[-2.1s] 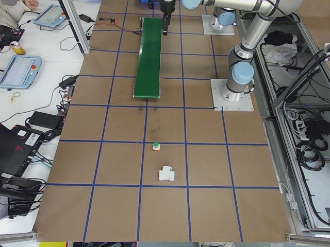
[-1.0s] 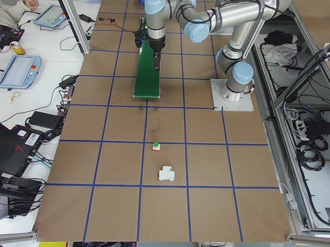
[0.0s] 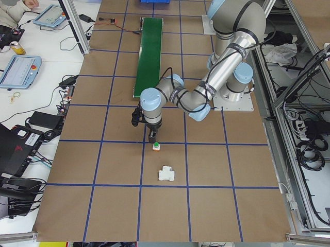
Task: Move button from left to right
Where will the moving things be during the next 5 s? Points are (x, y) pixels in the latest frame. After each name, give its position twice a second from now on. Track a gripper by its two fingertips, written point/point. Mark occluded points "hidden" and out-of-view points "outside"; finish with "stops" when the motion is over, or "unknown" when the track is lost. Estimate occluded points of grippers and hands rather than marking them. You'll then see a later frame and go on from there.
green-capped white push button: (156, 147) (156, 147) (156, 147) (156, 146) (157, 146) (157, 144) (153, 124) (150, 104) (147, 91) (146, 90) (145, 88)
right gripper: (152, 143)/(153, 139) (151, 148)/(153, 144) (150, 154)/(154, 149) (151, 154)/(154, 149) (152, 152)/(155, 148) (152, 149)/(155, 145) (151, 128)/(152, 124) (149, 107)/(150, 103) (147, 93)/(147, 89) (145, 92)/(146, 88) (144, 91)/(144, 87)

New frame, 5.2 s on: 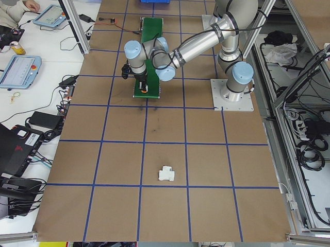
green-capped white push button: (144, 88) (145, 85) (146, 80) (147, 74) (147, 68) (148, 62) (148, 57) (148, 52) (149, 47) (149, 41) (150, 36)
right gripper: (143, 91)/(144, 87) (143, 85)/(144, 81) (149, 75)/(150, 71) (161, 62)/(161, 58) (167, 54)/(167, 50) (169, 51)/(169, 48) stops
left gripper: outside outside outside (145, 10)/(145, 7) (146, 12)/(146, 8) (147, 14)/(147, 11) (147, 15)/(147, 12) (146, 15)/(146, 12) (146, 17)/(146, 14) (145, 21)/(145, 18) (146, 26)/(147, 23)

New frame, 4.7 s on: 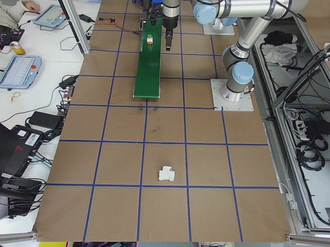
green-capped white push button: (150, 39) (150, 35) (151, 30) hidden hidden hidden hidden hidden hidden hidden hidden
left gripper: (145, 23)/(145, 19) (147, 28)/(148, 25) (150, 34)/(150, 30) outside outside outside outside outside outside outside outside

